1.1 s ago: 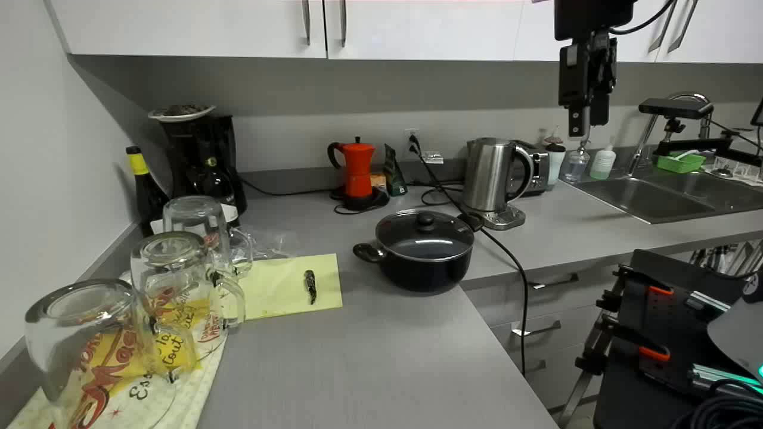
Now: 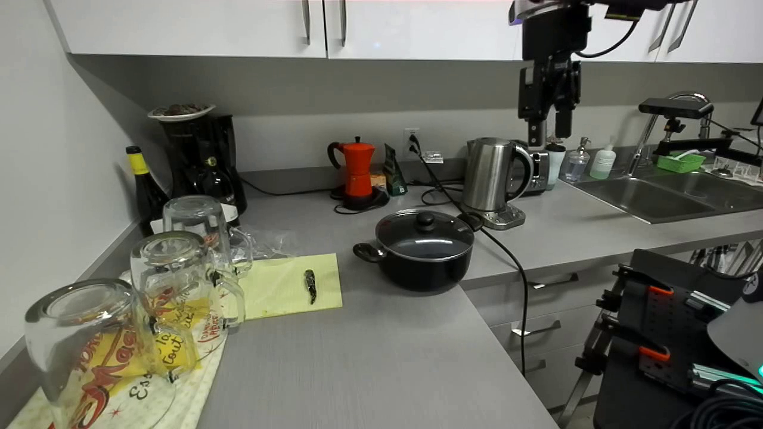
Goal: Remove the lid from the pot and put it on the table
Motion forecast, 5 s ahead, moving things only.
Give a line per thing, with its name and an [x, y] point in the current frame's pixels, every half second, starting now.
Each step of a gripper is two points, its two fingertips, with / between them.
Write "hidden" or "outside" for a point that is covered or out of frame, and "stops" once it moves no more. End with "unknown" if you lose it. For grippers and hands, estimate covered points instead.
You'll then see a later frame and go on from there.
glass pot lid with black knob: [424, 234] [424, 234] [424, 234] [424, 234] [424, 234] [424, 234] [424, 234] [423, 235] [429, 254] [434, 275] [440, 296]
gripper: [562, 137]/[537, 150] [520, 165]/[494, 179] [484, 180]/[460, 193] [462, 192]/[439, 204] [446, 202]/[424, 214] [438, 213]/[416, 225] [435, 217]/[418, 226] [430, 219]/[419, 225] [426, 206]/[415, 213] [430, 211]/[422, 222] [438, 261]/[437, 280]

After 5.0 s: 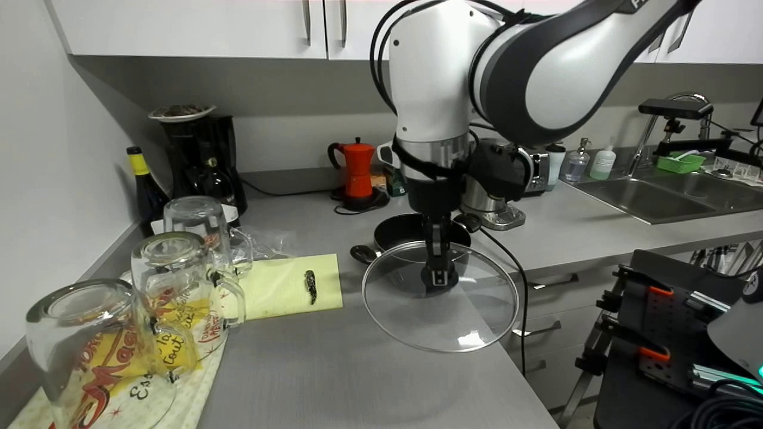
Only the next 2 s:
glass pot lid with black knob: [440, 296] [439, 336] [423, 354] [410, 359] [408, 357]
gripper: [438, 261]/[437, 280] [436, 302]/[441, 324] [419, 325]/[423, 345] [408, 327]/[412, 347] [404, 320]/[408, 348]

